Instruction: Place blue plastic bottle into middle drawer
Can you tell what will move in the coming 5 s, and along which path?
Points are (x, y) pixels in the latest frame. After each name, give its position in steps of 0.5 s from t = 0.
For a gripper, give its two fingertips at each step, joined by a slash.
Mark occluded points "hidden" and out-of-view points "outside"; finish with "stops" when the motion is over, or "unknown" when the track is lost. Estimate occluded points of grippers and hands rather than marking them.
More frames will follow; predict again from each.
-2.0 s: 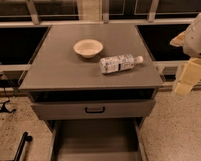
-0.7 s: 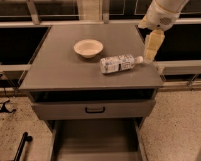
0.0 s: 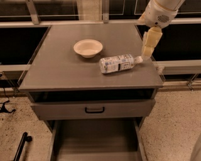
robot gripper with yellow fingers: (144, 59)/(136, 23) (144, 59)/(139, 26) (144, 61)/(141, 29) (144, 63)/(140, 32) (143, 65)/(137, 35) (141, 67)/(134, 38) (139, 68)/(131, 41) (135, 72)/(127, 45) (132, 75)/(123, 50) (127, 73)/(121, 55) (125, 71)/(121, 55)

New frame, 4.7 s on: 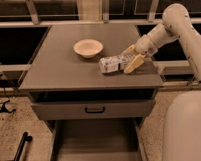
clear plastic bottle with blue and white label: (120, 63) (120, 62) (118, 59) (115, 56) (114, 56) (113, 57) (113, 58) (115, 63) (119, 72) (116, 88) (115, 96)
robot gripper with yellow fingers: (125, 72)/(121, 55) (124, 70)/(122, 55) (123, 67)/(121, 52) (121, 64)/(120, 48) (119, 65)/(120, 48) (118, 67)/(120, 49) (117, 69)/(121, 51) (119, 75)/(124, 55) (123, 86)/(128, 64) (118, 102)/(125, 81) (117, 110)/(123, 89)

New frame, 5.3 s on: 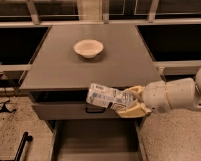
clear plastic bottle with blue and white label: (115, 98) (115, 107) (114, 116) (114, 123) (112, 130) (108, 137) (105, 143) (102, 145) (100, 148) (98, 148) (99, 146)
robot gripper with yellow fingers: (117, 113)/(123, 91) (117, 121)/(122, 100) (117, 128)/(121, 108) (117, 135)/(120, 115) (114, 142)/(117, 122) (111, 148)/(113, 128) (108, 154)/(109, 135) (106, 155)/(107, 137) (104, 157)/(104, 139) (102, 157)/(103, 139) (103, 154)/(104, 137)

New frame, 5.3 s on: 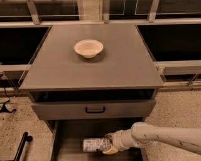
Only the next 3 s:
robot gripper with yellow fingers: (103, 152)/(105, 136) (103, 151)/(105, 136) (103, 151)/(106, 136) (103, 151)/(106, 136) (103, 151)/(106, 136) (103, 150)/(106, 135) (106, 160)/(109, 128)

